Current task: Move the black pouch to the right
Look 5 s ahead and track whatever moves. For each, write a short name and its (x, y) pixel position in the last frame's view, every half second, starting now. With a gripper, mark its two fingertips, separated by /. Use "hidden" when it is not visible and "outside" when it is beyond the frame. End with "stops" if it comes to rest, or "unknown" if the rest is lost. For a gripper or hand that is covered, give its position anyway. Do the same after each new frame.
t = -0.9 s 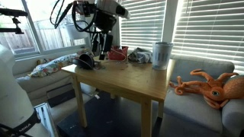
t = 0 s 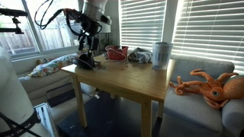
black zippered pouch: (84, 62) (84, 62) (84, 62) (84, 62) (85, 62) (87, 61) (88, 61) (83, 55) (87, 49) (102, 47) (110, 48)
gripper: (89, 57)/(81, 51) (82, 59)/(74, 54) (81, 58)/(69, 56) (81, 58)/(68, 57) (87, 58)/(73, 59) (89, 62)/(77, 63) (83, 63)/(79, 63) (77, 57)/(75, 57) (83, 49)/(81, 49) (99, 46)/(98, 46) (105, 46)/(104, 46)

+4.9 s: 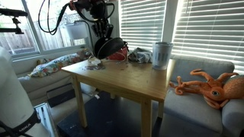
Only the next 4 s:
black zippered pouch: (109, 48) (113, 49) (130, 56) (145, 65) (151, 70) (149, 71) (146, 71) stops
gripper: (105, 46)/(104, 46) (109, 47)/(108, 46) (127, 53)/(126, 53) (143, 62)/(142, 62) (148, 67)/(147, 67) (146, 68)/(145, 68) (142, 66)/(136, 63) (135, 52)/(125, 50) (116, 43)/(106, 44)

